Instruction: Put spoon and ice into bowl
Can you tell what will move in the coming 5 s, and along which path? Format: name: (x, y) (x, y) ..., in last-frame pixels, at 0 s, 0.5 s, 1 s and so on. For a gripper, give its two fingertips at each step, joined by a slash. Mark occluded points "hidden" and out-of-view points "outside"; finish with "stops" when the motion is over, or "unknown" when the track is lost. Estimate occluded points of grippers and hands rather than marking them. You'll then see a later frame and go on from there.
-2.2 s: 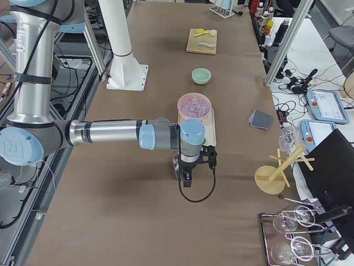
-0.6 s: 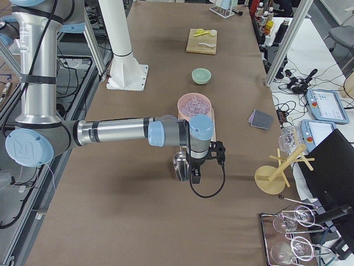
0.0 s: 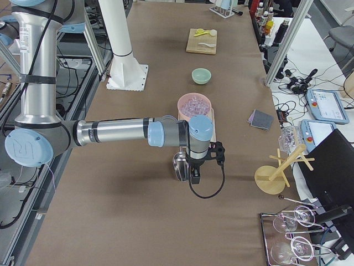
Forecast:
robot's left gripper: outside outside outside outside (216, 7)/(212, 12) (214, 20)/(211, 25) (209, 34)/(206, 40) (207, 41)/(205, 45) (206, 42)/(204, 45) (205, 42)/(204, 43) (206, 38)/(206, 39)
robot's right gripper: (192, 162)/(194, 181) (192, 163)/(193, 182) (192, 163)/(194, 182) (198, 157)/(201, 175) (210, 142)/(216, 159) (216, 131)/(222, 147) (216, 119)/(219, 134) (216, 114)/(218, 130) (216, 113)/(218, 128) (216, 111)/(218, 126) (212, 103)/(213, 117)

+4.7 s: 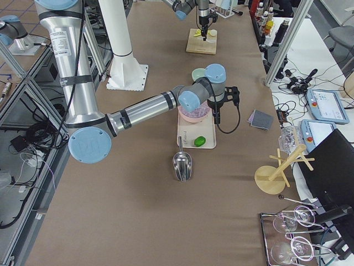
clear ice cube: hidden hidden (192, 110) (192, 110) (192, 110) (192, 110) (192, 110) (192, 110) (194, 104) (199, 93) (204, 81)
robot's left gripper: (205, 39)/(204, 40) (208, 38)/(207, 39) (208, 38)/(208, 39) (209, 39)/(209, 40) (210, 40)/(210, 41) (210, 40)/(210, 41) (210, 40)/(210, 41) (210, 40)/(210, 41) (210, 40)/(210, 41) (210, 42)/(210, 43) (201, 56)/(201, 56)
robot's right gripper: (215, 108)/(217, 123) (207, 97)/(208, 110) (199, 94)/(199, 106) (195, 98)/(195, 107) (195, 100)/(194, 108) (195, 102)/(194, 109) (194, 103)/(194, 110) (193, 104)/(193, 110) (193, 105)/(193, 108) (197, 95)/(197, 98) (203, 79)/(203, 82)

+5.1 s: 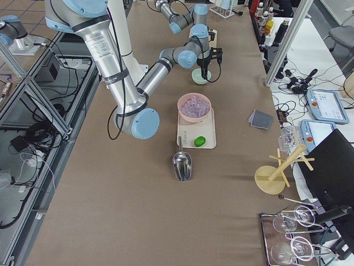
clear ice cube: (205, 79) (202, 74) (200, 69) (200, 68) (200, 68) (201, 69) hidden hidden hidden (202, 79) (202, 79)
robot's left gripper: (199, 60)/(199, 60) (194, 65)/(194, 67) (208, 54)/(207, 58) (214, 38)/(212, 43) (214, 36)/(211, 41) (215, 32)/(212, 37) (217, 9)/(215, 14) outside outside outside outside
robot's right gripper: (205, 76)/(205, 79) (208, 72)/(208, 75) (202, 67)/(202, 70) (201, 66)/(201, 69) (201, 63)/(201, 70) (202, 60)/(202, 70) (204, 83)/(207, 93) (198, 122)/(203, 135) (196, 143)/(199, 159) (194, 164)/(196, 182) (194, 169)/(194, 188)

